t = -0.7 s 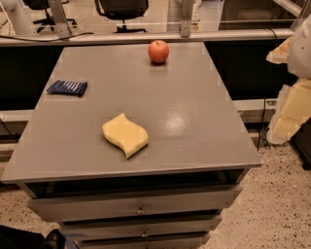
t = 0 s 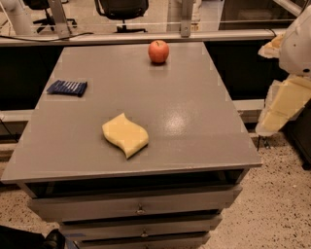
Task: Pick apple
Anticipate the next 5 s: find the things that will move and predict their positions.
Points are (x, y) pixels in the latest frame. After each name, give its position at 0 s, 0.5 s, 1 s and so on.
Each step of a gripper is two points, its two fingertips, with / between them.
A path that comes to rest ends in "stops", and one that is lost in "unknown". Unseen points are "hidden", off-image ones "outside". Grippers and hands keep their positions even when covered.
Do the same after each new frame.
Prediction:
robot gripper: (261, 131)/(260, 52) (230, 99)/(239, 32) (205, 77)/(222, 23) (184, 63)/(206, 23) (168, 61)/(189, 29) (157, 61)/(176, 34) (154, 61)/(172, 36) (151, 62)/(168, 38) (150, 62)/(164, 40) (150, 61)/(160, 42) (149, 58)/(158, 41)

